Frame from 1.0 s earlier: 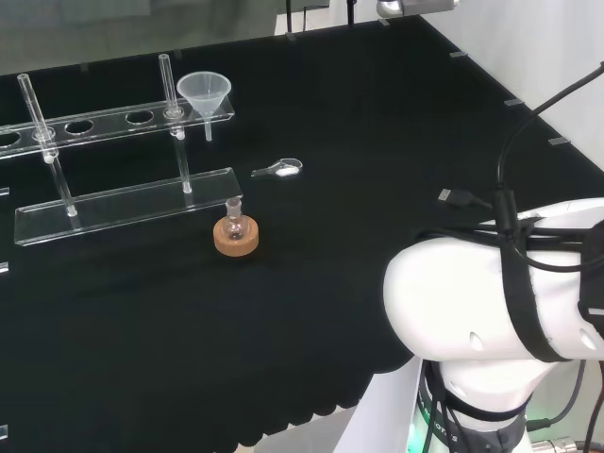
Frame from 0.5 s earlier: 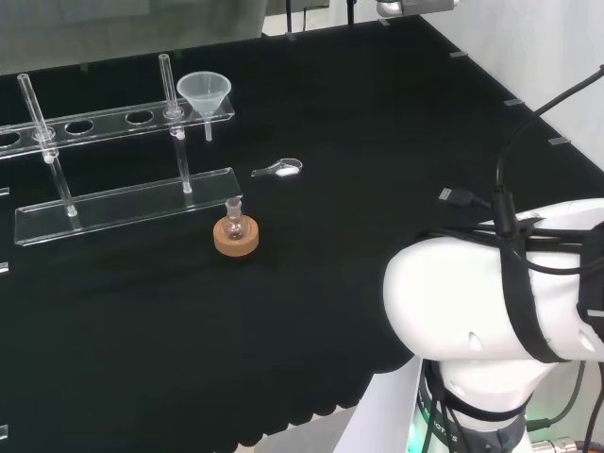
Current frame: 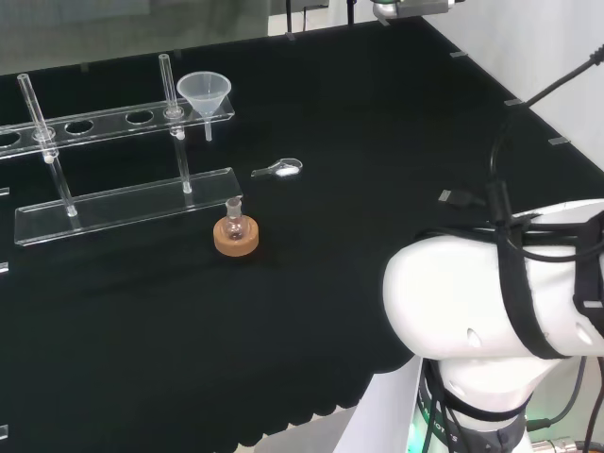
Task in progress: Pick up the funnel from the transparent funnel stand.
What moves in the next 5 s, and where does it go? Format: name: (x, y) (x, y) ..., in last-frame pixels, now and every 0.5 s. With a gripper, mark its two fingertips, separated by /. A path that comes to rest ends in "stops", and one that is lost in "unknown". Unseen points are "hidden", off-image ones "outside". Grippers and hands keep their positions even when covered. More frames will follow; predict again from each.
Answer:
robot gripper: outside outside outside (218, 13)/(215, 0) (200, 31)/(200, 5) (183, 59)/(189, 19) (176, 91)/(183, 43) (183, 112)/(183, 65) (194, 115)/(188, 70) (201, 115)/(192, 69) (203, 115)/(193, 70)

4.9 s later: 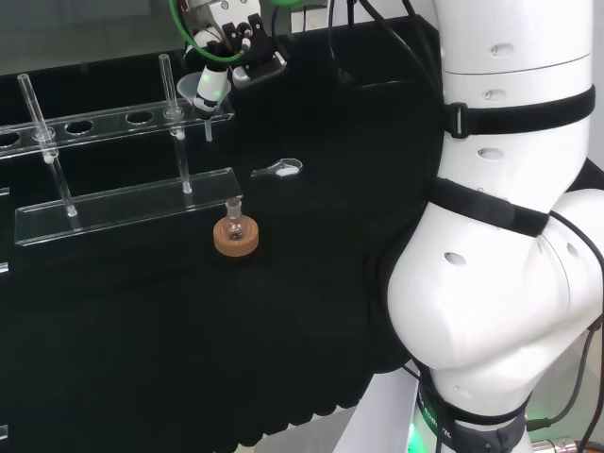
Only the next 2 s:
translucent plastic funnel: (205, 97) (205, 98) (207, 100) (203, 73) (209, 51)
robot gripper: (203, 114)/(192, 69) (204, 117)/(194, 72) (205, 118)/(195, 76) (200, 98)/(194, 56) (206, 74)/(199, 32)

